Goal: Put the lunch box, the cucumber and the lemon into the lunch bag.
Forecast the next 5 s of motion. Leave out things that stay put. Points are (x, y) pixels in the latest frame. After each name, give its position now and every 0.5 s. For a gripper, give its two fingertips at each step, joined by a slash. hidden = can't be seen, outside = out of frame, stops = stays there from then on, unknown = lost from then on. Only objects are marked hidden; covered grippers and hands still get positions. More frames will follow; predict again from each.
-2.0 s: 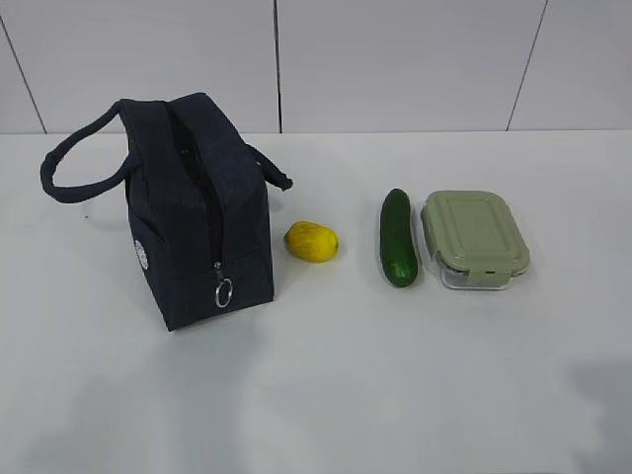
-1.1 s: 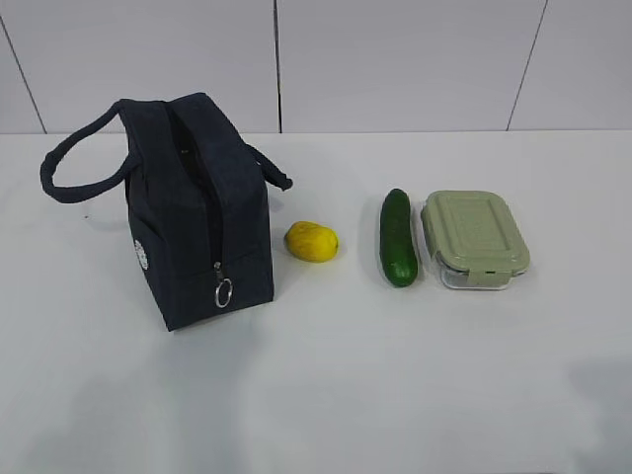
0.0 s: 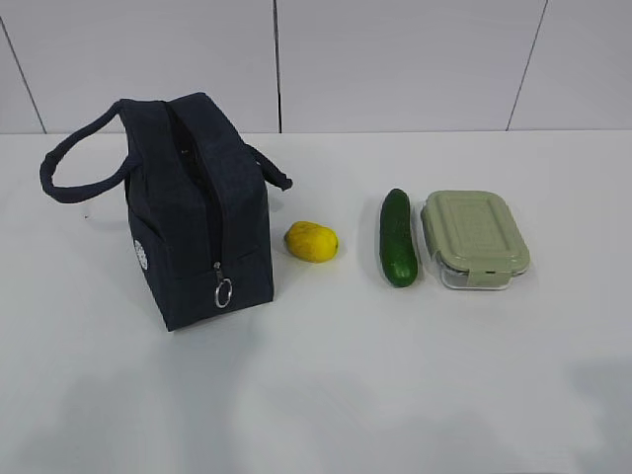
robot's right gripper: outside outside outside (528, 261)/(554, 267) (445, 197)/(455, 217) (515, 199)/(526, 218) (536, 175)/(551, 187) (522, 205)/(545, 225) (507, 217)/(528, 238) (501, 214)/(522, 235) (499, 215)/(519, 236)

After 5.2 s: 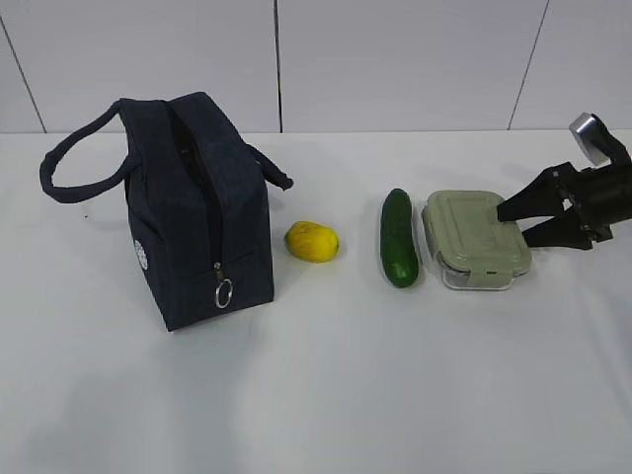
green-lidded lunch box: (475, 239) (474, 239) (473, 239) (469, 240) (464, 241) (458, 242) (454, 243) (452, 244) stops
green cucumber: (398, 238) (398, 238) (398, 238) (396, 238) (394, 238) (391, 238) (385, 238) (376, 237) (367, 237) stops
robot's left gripper: outside outside outside outside outside outside outside outside outside outside/(30, 108) (125, 140)/(165, 127)
robot's right gripper: (497, 215)/(518, 237) (485, 218)/(505, 238) (482, 227)/(503, 248) (477, 228)/(497, 251) (476, 227)/(494, 249) (463, 231)/(482, 252) (466, 233)/(477, 246) stops

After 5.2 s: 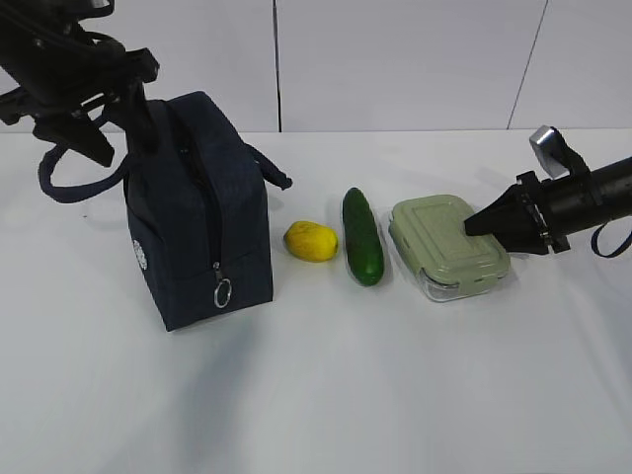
navy lunch bag: (196, 209) (174, 204) (136, 188) (119, 188) (123, 193) (128, 195) (134, 197) (152, 201) (179, 208) (188, 212) (197, 212)
green-lidded lunch box: (449, 246) (449, 246) (449, 246) (449, 246) (450, 235) (445, 212) (416, 164) (381, 148) (344, 153) (312, 176) (287, 185)
robot's left gripper: (116, 159)/(155, 148) (112, 165)/(113, 165) (86, 90)/(86, 90) (117, 127)/(117, 127) (133, 129)/(134, 129) (134, 130)/(134, 130) (140, 130)/(140, 130) (167, 135)/(167, 135) (201, 136)/(201, 136) (222, 133)/(222, 133) (227, 132)/(227, 132)
robot's right gripper: (467, 235)/(478, 248) (467, 235)/(479, 249) (467, 235)/(479, 249) (467, 235)/(479, 249) (466, 232)/(478, 247) (468, 196)/(479, 213) (448, 144)/(459, 163) (379, 117)/(389, 138) (341, 124)/(352, 145) (337, 156)/(349, 175) (296, 165)/(308, 183)

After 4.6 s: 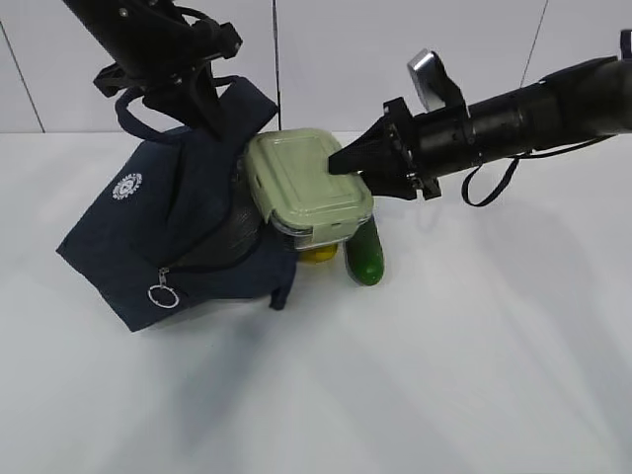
navy lunch bag: (184, 212) (199, 212) (196, 216) (194, 218) (192, 218) stops
green-lidded lunch box: (308, 188) (281, 185) (248, 201) (230, 212) (221, 220) (212, 227) (209, 229) (207, 231) stops
robot's left gripper: (223, 133)/(223, 133) (228, 132)/(228, 132) (230, 131)/(230, 131) (236, 148)/(236, 148) (236, 148)/(236, 148) (234, 148)/(234, 148) (231, 149)/(231, 149) (226, 151)/(226, 151) stops
robot's right gripper: (329, 167)/(341, 185) (295, 162)/(306, 180) (258, 181)/(269, 199) (245, 209)/(258, 226) (249, 210)/(262, 226) (231, 209)/(252, 231) (277, 187)/(290, 214) (322, 150)/(338, 174) (353, 190)/(382, 204) (349, 224)/(386, 227) (344, 240)/(377, 243)

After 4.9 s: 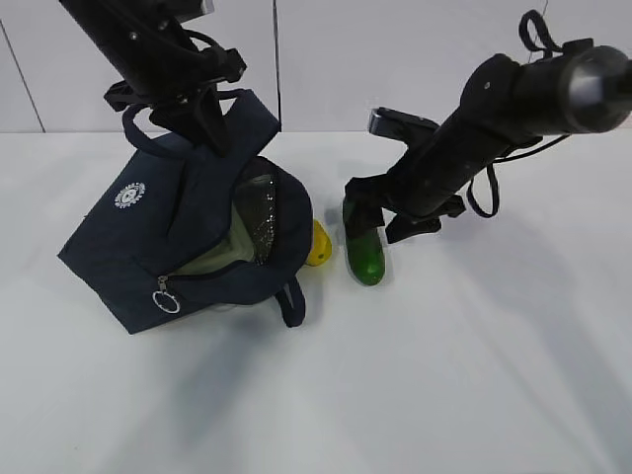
green cucumber: (362, 237) (355, 236) (355, 224) (312, 198) (281, 200) (251, 204) (247, 214) (248, 220) stops
robot's left gripper: (225, 151)/(225, 151) (225, 151)/(225, 151) (225, 151)/(225, 151) (222, 150)/(222, 150) (215, 147)/(215, 147) (217, 145)/(217, 145) (221, 144)/(221, 144) (216, 145)/(216, 145) (207, 148)/(208, 148) stops
robot's right gripper: (347, 235)/(381, 239) (342, 246)/(366, 249) (347, 235)/(366, 237) (306, 205)/(322, 211) (292, 195)/(307, 203) (248, 183)/(260, 199) (228, 176)/(248, 203) (289, 171)/(310, 194) (324, 243)/(356, 248) (312, 246)/(344, 242) (302, 238)/(334, 233)

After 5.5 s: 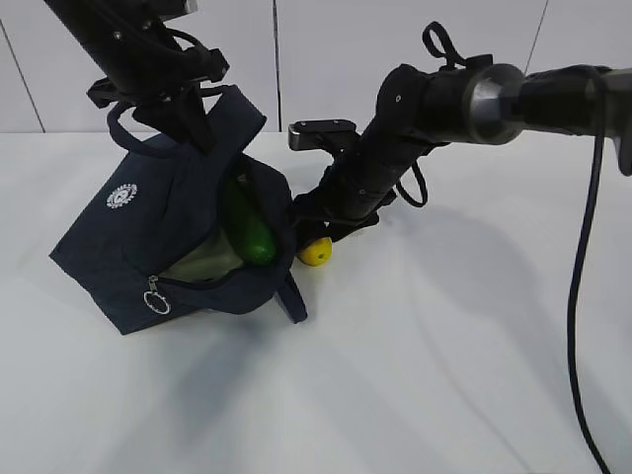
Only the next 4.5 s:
yellow lemon: (312, 242) (310, 215) (308, 188) (296, 171) (262, 191) (223, 218) (196, 241) hidden hidden hidden
robot's right gripper: (295, 248)/(325, 240) (301, 255)/(320, 250) (333, 212)/(352, 212) (282, 172)/(297, 180) (228, 198)/(246, 206) (226, 215)/(245, 223) (222, 204)/(247, 218) (270, 180)/(292, 198) (281, 198)/(302, 211) (264, 217)/(274, 221)

